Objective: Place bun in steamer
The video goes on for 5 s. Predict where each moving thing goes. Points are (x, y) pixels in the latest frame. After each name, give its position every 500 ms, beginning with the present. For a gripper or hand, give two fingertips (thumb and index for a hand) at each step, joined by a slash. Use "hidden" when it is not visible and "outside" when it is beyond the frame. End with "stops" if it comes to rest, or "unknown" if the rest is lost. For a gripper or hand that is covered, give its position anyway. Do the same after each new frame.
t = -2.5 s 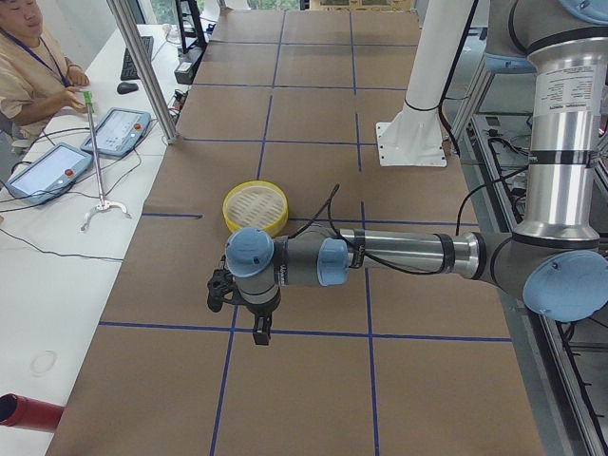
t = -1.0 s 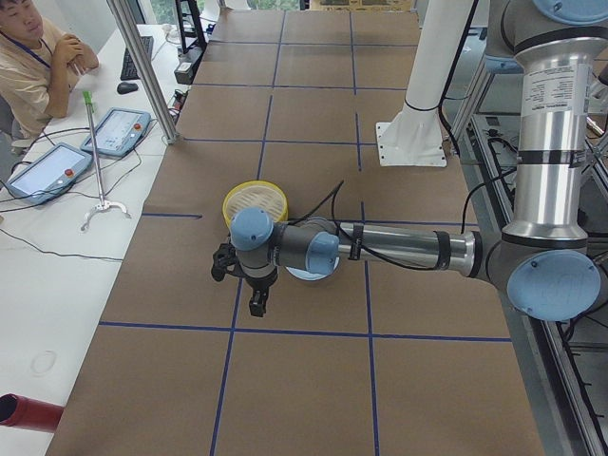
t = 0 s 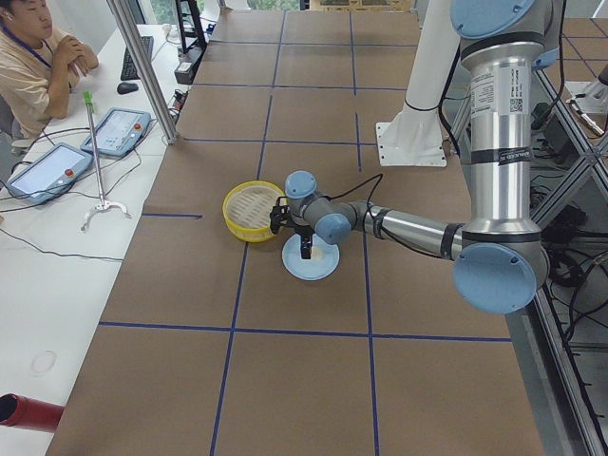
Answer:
white bun: (314, 254) (314, 254) (314, 254) (314, 254) (313, 255) (311, 247) (290, 225) (267, 202) (262, 204) stops
human hand on the right: (73, 65)/(79, 75) (73, 65)/(79, 75) (73, 65)/(80, 75) (73, 65)/(80, 75) (73, 65)/(80, 75) (73, 65)/(80, 75) (73, 65)/(80, 75) (73, 64)/(80, 75) (73, 61)/(77, 70) (73, 58)/(75, 64) (72, 55)/(71, 55)
robot's left gripper: (307, 258)/(309, 235) (316, 265)/(317, 242) (312, 266)/(314, 244) (311, 265)/(313, 246) (311, 263)/(313, 249) (311, 256)/(312, 248) (294, 228)/(295, 222) (266, 208)/(266, 202) (259, 210)/(260, 205) stops

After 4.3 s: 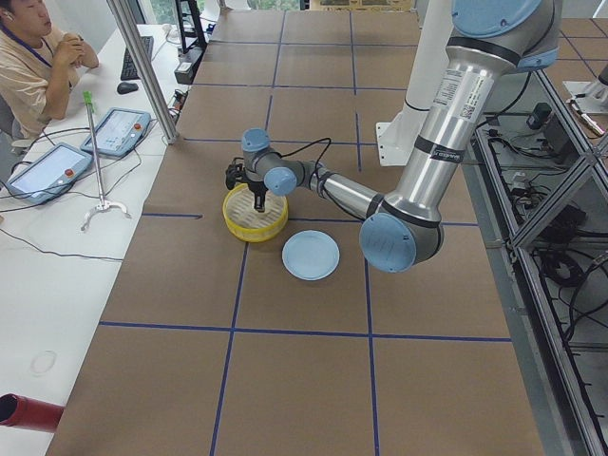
human hand on the left: (76, 37)/(84, 42) (75, 37)/(83, 41) (75, 37)/(82, 40) (74, 37)/(82, 40) (74, 37)/(82, 40) (74, 37)/(82, 40) (74, 37)/(82, 40) (74, 38)/(81, 41) (73, 38)/(81, 42) (71, 42)/(78, 49) (69, 50)/(77, 59)
human hand on the right: (73, 59)/(76, 66) (72, 56)/(72, 58) (71, 52)/(69, 49) (70, 49)/(65, 42) (69, 48)/(63, 40) (68, 46)/(61, 38) (66, 45)/(59, 37) (65, 44)/(57, 37) (65, 44)/(55, 37) (58, 44)/(50, 37) (53, 45)/(46, 37)
robot's left gripper: (261, 212)/(262, 207) (259, 212)/(260, 206) (258, 212)/(259, 206) (259, 214)/(260, 207) (256, 217)/(259, 201) (237, 220)/(242, 198) (232, 285)/(241, 257) (241, 332)/(250, 298) (253, 338)/(260, 303) (255, 334)/(261, 299) (256, 330)/(262, 294)

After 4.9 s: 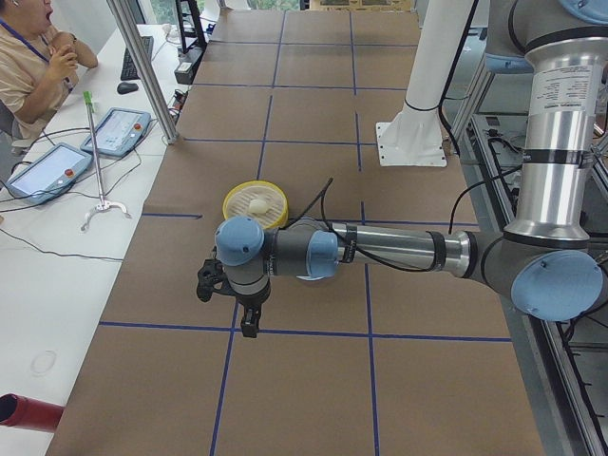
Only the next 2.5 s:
human hand on the left: (68, 47)/(76, 55) (73, 66)/(80, 76) (78, 86)/(84, 96) (81, 91)/(87, 102) stops
human hand on the right: (52, 45)/(45, 36) (57, 46)/(50, 39) (61, 48)/(56, 43) (66, 58)/(64, 56) (71, 72)/(73, 75) (76, 85)/(81, 91)
robot's left gripper: (255, 330)/(262, 295) (264, 332)/(270, 296) (262, 332)/(269, 297) (270, 340)/(275, 303) (273, 342)/(278, 306) (276, 342)/(280, 305)

